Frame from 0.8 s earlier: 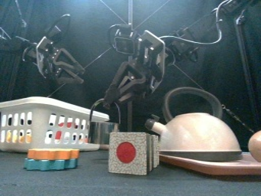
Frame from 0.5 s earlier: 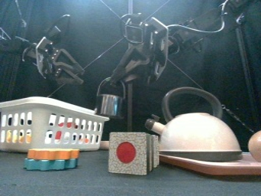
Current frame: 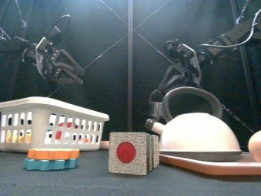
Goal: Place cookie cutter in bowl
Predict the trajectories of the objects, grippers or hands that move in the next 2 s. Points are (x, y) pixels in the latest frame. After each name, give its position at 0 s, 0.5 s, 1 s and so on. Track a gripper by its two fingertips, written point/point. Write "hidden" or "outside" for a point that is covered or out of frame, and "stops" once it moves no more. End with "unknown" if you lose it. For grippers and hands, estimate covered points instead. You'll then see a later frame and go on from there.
metal cookie cutter with handle: (159, 107) (191, 115) hidden hidden hidden
right gripper: (158, 90)/(161, 92) (190, 100)/(193, 102) (198, 106)/(202, 110) (205, 111)/(211, 117) (209, 115)/(216, 122)

